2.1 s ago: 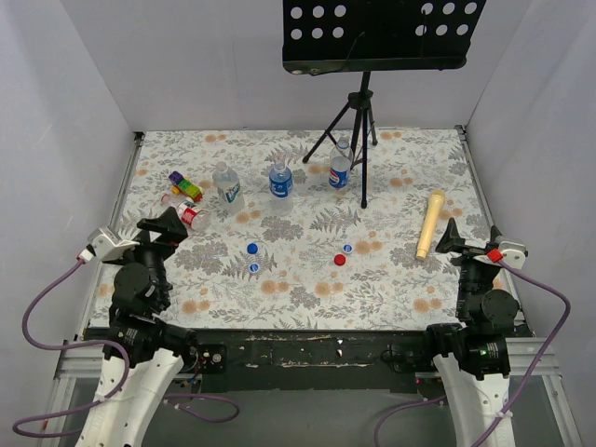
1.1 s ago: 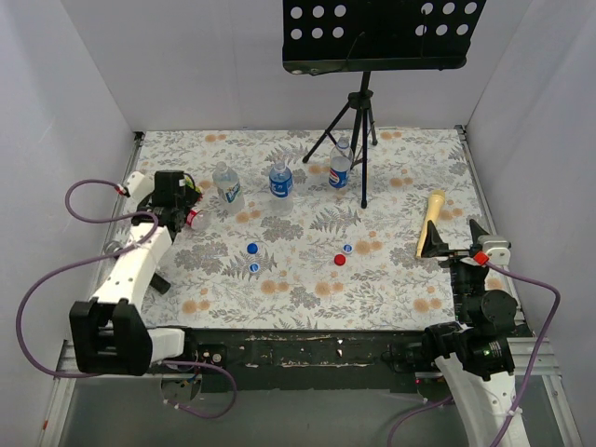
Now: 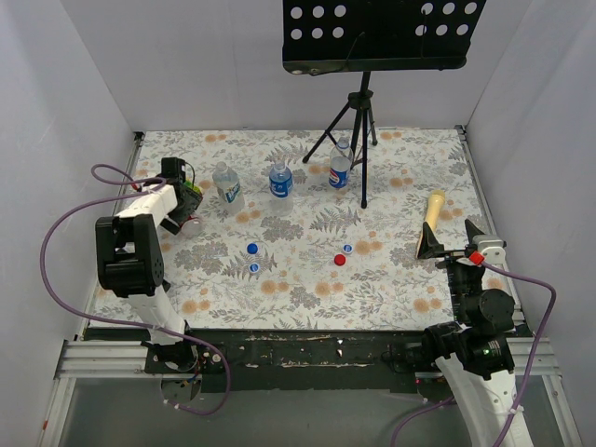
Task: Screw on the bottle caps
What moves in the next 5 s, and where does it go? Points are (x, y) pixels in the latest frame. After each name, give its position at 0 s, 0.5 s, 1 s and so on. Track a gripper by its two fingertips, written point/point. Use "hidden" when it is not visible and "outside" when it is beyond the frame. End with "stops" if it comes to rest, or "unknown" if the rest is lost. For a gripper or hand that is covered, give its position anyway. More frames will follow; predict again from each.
clear bottle with red label: (185, 218) (183, 221) (178, 170) (238, 206) (293, 217) (295, 221) (293, 224) (296, 228) stops
robot's left gripper: (177, 230)/(192, 209) (178, 230)/(189, 216) (174, 199)/(188, 187) (230, 212)/(245, 221) (281, 215)/(292, 229) (280, 223)/(291, 236) (280, 221)/(291, 235) (282, 224)/(298, 258) (293, 219)/(306, 254) (297, 225)/(307, 258) (296, 230)/(304, 253)
robot's right gripper: (427, 221)/(465, 219) (426, 222)/(464, 219) (419, 210)/(457, 202) (375, 214)/(401, 200) (350, 213)/(368, 194) (308, 214)/(326, 201) (307, 207)/(313, 203) (314, 204)/(320, 199) (315, 213)/(320, 206) (312, 214)/(316, 207) (310, 214)/(315, 207)

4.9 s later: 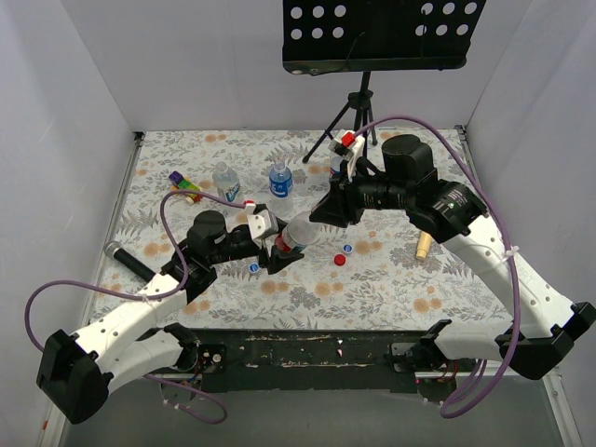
clear bottle with red label: (298, 233) (288, 221) (273, 200) (270, 199) (267, 199) (267, 199) (267, 199) (268, 201) (271, 206) (279, 215) (286, 232)
red bottle cap: (340, 260) (340, 260) (340, 260) (340, 260) (340, 260) (340, 260) (340, 260) (340, 260) (340, 256) (338, 240) (336, 230)
robot's left gripper: (297, 230)/(304, 254) (286, 219)/(297, 239) (264, 206)/(281, 219) (261, 206)/(278, 219) (258, 205)/(275, 217) (258, 205)/(275, 218) (259, 205)/(275, 218) (261, 207)/(277, 220) (262, 208)/(278, 222) (271, 215)/(284, 232) (284, 235)/(291, 257)
robot's right gripper: (311, 214)/(315, 208) (310, 214)/(329, 193) (333, 223)/(361, 208) (341, 265)/(364, 255) (338, 266)/(355, 259) (336, 263)/(349, 258) (335, 261)/(346, 256) (335, 261)/(345, 256) (336, 262)/(344, 258) (336, 246)/(343, 241) (338, 230)/(342, 220)

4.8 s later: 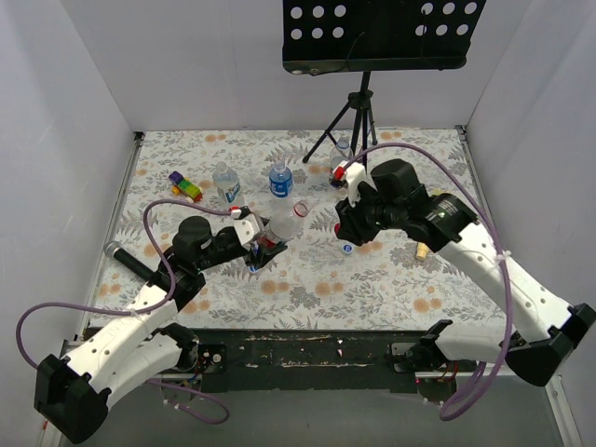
clear bottle with red label: (283, 226) (289, 238) (295, 250) (297, 258) (298, 266) (298, 270) (299, 269) (299, 265) (295, 258) (290, 252) (289, 244)
red bottle cap: (338, 228) (333, 232) (329, 237) (326, 243) (324, 251) (323, 256) (324, 256) (323, 254) (317, 245) (310, 240) (309, 230)
robot's left gripper: (278, 225)/(287, 245) (288, 244)/(294, 267) (291, 248)/(295, 271) (293, 251)/(296, 273) (293, 255)/(296, 278) (298, 277)/(297, 298) (296, 274)/(293, 293) (295, 269)/(294, 289) (291, 254)/(296, 274) (286, 245)/(295, 264) (277, 235)/(290, 251)
robot's right gripper: (338, 234)/(344, 226) (335, 237)/(337, 225) (328, 243)/(328, 231) (326, 245)/(326, 233) (324, 252)/(323, 240) (322, 265)/(320, 253) (325, 264)/(322, 252) (324, 262)/(321, 250) (317, 249)/(317, 238) (306, 238)/(313, 232) (305, 233)/(315, 231)

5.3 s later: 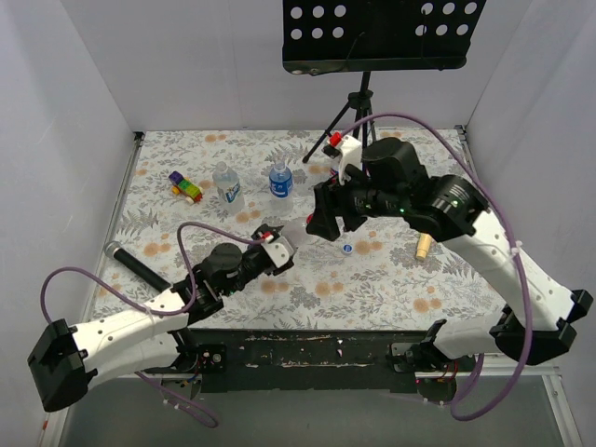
clear bottle with red label: (291, 237) (301, 255) (301, 262) (300, 256) (299, 240) (326, 223) (382, 204) (404, 195) (403, 192) stops
red bottle cap: (311, 220) (323, 239) (323, 247) (320, 241) (321, 229) (328, 226) (413, 183) (414, 181) (413, 175) (409, 171) (407, 170)
robot's left gripper: (285, 228)/(297, 245) (303, 251)/(306, 271) (306, 260)/(306, 281) (304, 254)/(306, 274) (295, 236)/(304, 256) (275, 210)/(301, 238) (243, 193)/(277, 210) (229, 189)/(266, 201) stops
robot's right gripper: (307, 228)/(327, 212) (325, 251)/(329, 220) (324, 261)/(322, 238) (321, 251)/(320, 238) (315, 232)/(319, 221) (345, 221)/(352, 213) (391, 194)/(401, 190) (408, 185)/(418, 182) (407, 177)/(416, 175) (405, 176)/(417, 173) (401, 181)/(424, 175)

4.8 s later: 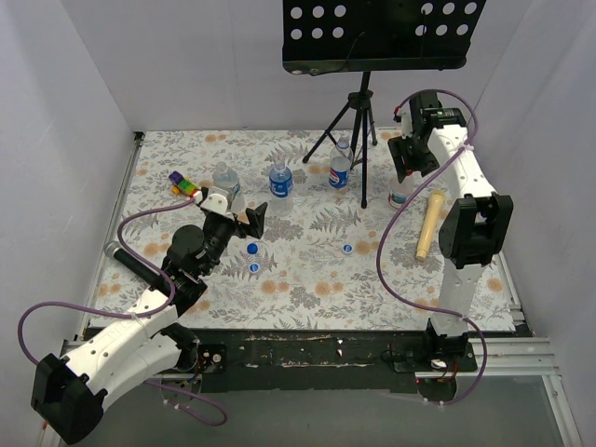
clear Pepsi bottle: (340, 167) (340, 167) (340, 167) (340, 167) (340, 167) (339, 167) (332, 178) (314, 222) (298, 239) (295, 238) (295, 235)
robot's left gripper: (230, 189)/(266, 202) (219, 188)/(255, 194) (211, 186)/(248, 192) (209, 186)/(246, 191) (212, 186)/(248, 192) (218, 186)/(254, 195) (255, 196)/(281, 225) (281, 213)/(296, 250) (293, 224)/(305, 262) (296, 229)/(306, 259) (297, 232)/(305, 253)
robot's right gripper: (401, 181)/(422, 175) (411, 166)/(438, 160) (351, 176)/(375, 166) (338, 149)/(360, 143) (335, 143)/(355, 139) (338, 145)/(348, 142) (338, 153)/(347, 147) (319, 203)/(324, 193) (304, 220)/(308, 208) stops

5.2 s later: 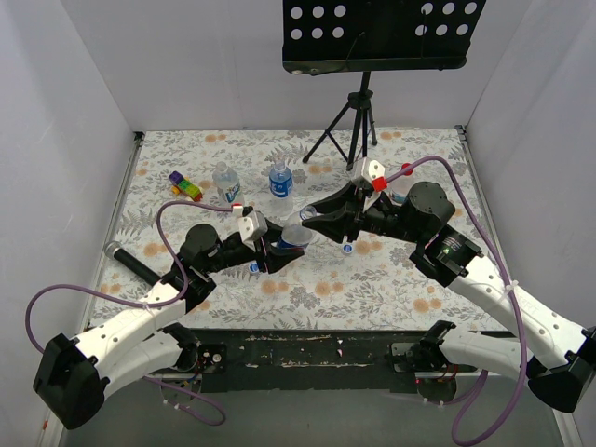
clear Pepsi bottle: (294, 234) (263, 192) (192, 172) (166, 173) (167, 174) (169, 173) (170, 173) (175, 174) (205, 195) (242, 223) (263, 238)
robot's left gripper: (298, 234)/(304, 250) (265, 206)/(276, 214) (187, 180)/(203, 179) (173, 183)/(190, 181) (174, 183)/(191, 181) (177, 183)/(194, 181) (177, 182)/(194, 181) (179, 182)/(196, 181) (213, 185)/(231, 192) (255, 219)/(267, 235) (264, 237)/(273, 256)
robot's right gripper: (302, 219)/(306, 208) (302, 215)/(314, 192) (262, 242)/(274, 223) (245, 255)/(256, 239) (251, 256)/(258, 246) (252, 250)/(254, 247) (242, 254)/(251, 242) (242, 248)/(247, 241) (307, 267)/(313, 261) (340, 293)/(348, 286) (339, 294)/(351, 284)

